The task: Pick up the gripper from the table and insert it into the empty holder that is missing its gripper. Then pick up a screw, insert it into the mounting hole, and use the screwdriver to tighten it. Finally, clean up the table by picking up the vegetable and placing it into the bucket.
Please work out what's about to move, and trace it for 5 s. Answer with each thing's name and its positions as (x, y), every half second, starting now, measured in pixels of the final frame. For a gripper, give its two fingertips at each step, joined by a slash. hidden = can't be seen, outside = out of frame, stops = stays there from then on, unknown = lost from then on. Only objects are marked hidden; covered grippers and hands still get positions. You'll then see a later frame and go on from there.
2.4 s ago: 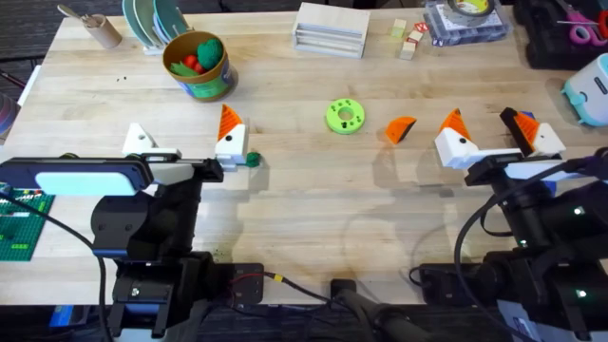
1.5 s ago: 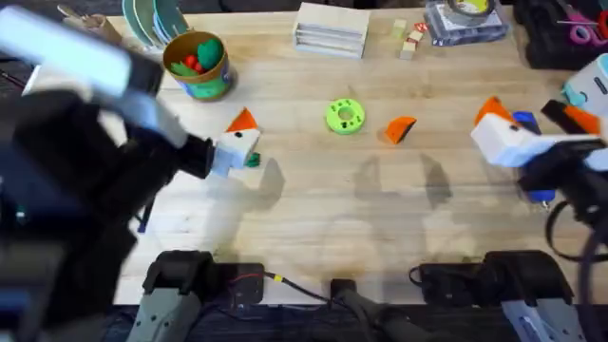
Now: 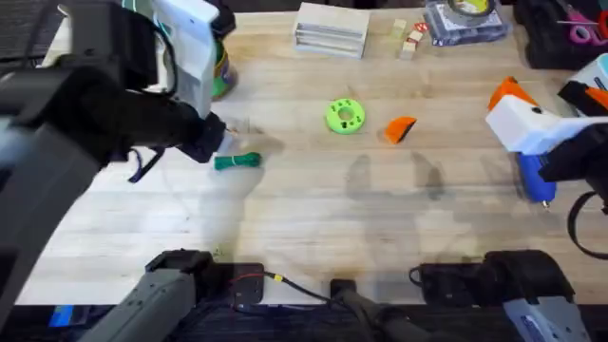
left gripper: (181, 90)/(233, 130) (144, 79)/(232, 116) (134, 84)/(239, 120) (142, 76)/(257, 131) (135, 38)/(263, 101) (161, 66)/(274, 114) (188, 94)/(284, 128) (210, 116)/(293, 139) stops

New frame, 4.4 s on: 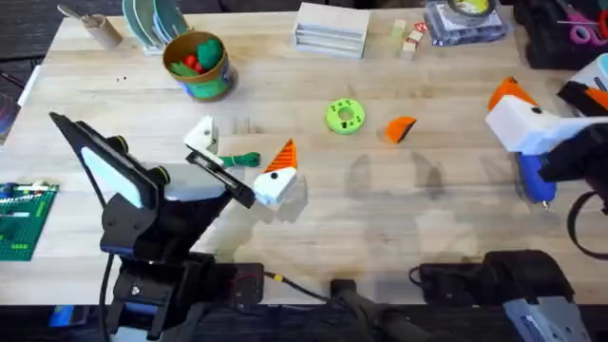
orange gripper fingertip: (400, 129) (400, 129) (400, 129) (400, 129) (400, 129) (400, 129) (400, 129) (400, 128) (407, 120) (417, 104) (382, 105)
left gripper: (210, 116)/(293, 139) (210, 116)/(293, 139) (229, 123)/(304, 160) (247, 130)/(315, 181) (266, 138)/(327, 202) stops
right gripper: (512, 77)/(562, 87) (512, 77)/(562, 87) (487, 89)/(537, 98) (463, 102)/(512, 109) (438, 114)/(486, 120) (400, 135)/(442, 129) (391, 136)/(427, 125) (396, 131)/(416, 124) (407, 118)/(416, 118) (416, 96)/(424, 105) (387, 98)/(391, 114)

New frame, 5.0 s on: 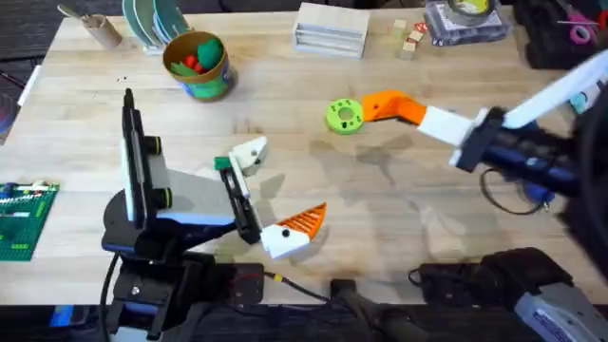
orange gripper fingertip: (382, 105) (336, 129) (299, 150) (283, 158) (273, 155) (264, 150) (257, 147) (260, 149) (270, 155) stops
left gripper: (266, 138)/(327, 202) (266, 138)/(327, 202) (266, 138)/(327, 202) (265, 137)/(326, 201) (264, 136)/(325, 199) (267, 136)/(322, 193) (275, 136)/(318, 182) (287, 142)/(319, 186) (299, 150)/(325, 201) stops
right gripper: (387, 98)/(391, 114) (342, 122)/(346, 139) (305, 143)/(309, 160) (288, 150)/(291, 167) (279, 146)/(282, 162) (267, 142)/(271, 158) (254, 138)/(258, 155) (244, 142)/(252, 160) (255, 126)/(270, 146) (284, 76)/(309, 94) (302, 80)/(337, 84)

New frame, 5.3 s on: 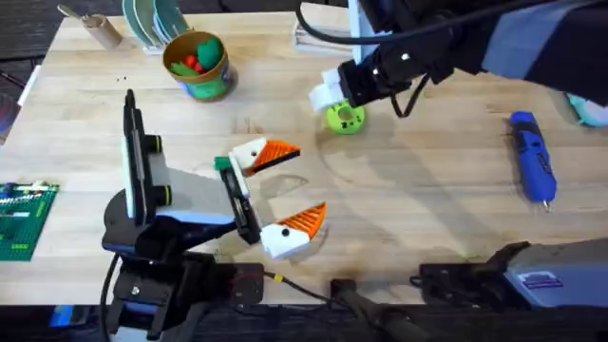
right gripper: (320, 111)/(350, 106) (331, 128)/(353, 119) (334, 129)/(350, 122) (338, 130)/(348, 124) (339, 128)/(347, 123) (341, 127)/(347, 123) (344, 118)/(350, 115) (349, 107)/(354, 105) (313, 125)/(319, 122) (278, 142)/(283, 140) (255, 152)/(261, 150)

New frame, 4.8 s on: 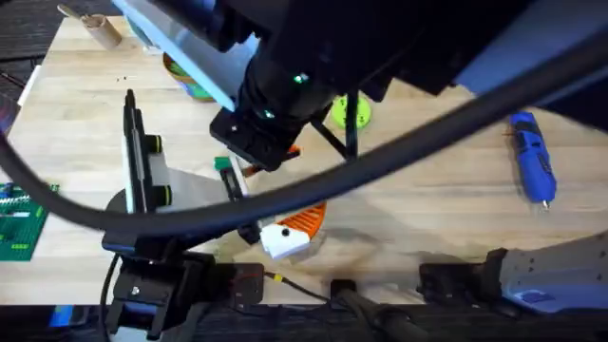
orange gripper fingertip: (272, 155) (272, 155) hidden hidden (272, 156) (272, 157) (272, 157) (281, 168) (289, 178) stops
small black screw: hidden hidden hidden hidden hidden hidden (254, 153) (260, 168) (265, 180) stops
left gripper: (300, 151)/(326, 201) (300, 151)/(326, 201) (300, 152)/(326, 201) (300, 152)/(326, 201) (300, 153)/(326, 201) (300, 153)/(326, 201) (300, 152)/(326, 201) (307, 165)/(318, 186) (313, 175)/(314, 178) stops
right gripper: (257, 152)/(262, 150) (254, 152)/(259, 150) (252, 153)/(258, 151) (251, 154)/(258, 152) (250, 155)/(258, 152) (239, 161)/(263, 152) (260, 125)/(284, 117) (383, 43)/(447, 39) (496, 62)/(565, 66) (514, 117)/(568, 122) (508, 130)/(560, 133)

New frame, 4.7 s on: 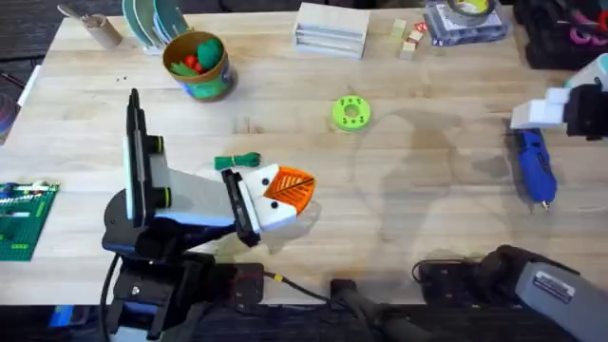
blue electric screwdriver: (533, 159) (533, 159) (533, 159) (533, 159) (533, 159) (533, 159) (533, 159) (530, 156) (530, 148) (567, 98) (562, 46)
right gripper: (508, 129)/(561, 132) (507, 131)/(560, 134) (506, 132)/(558, 136) (505, 134)/(556, 139) (505, 137)/(553, 141) (505, 140)/(550, 144) (505, 143)/(547, 146) (509, 137)/(544, 146) (516, 127)/(546, 141) (565, 70)/(587, 86) outside

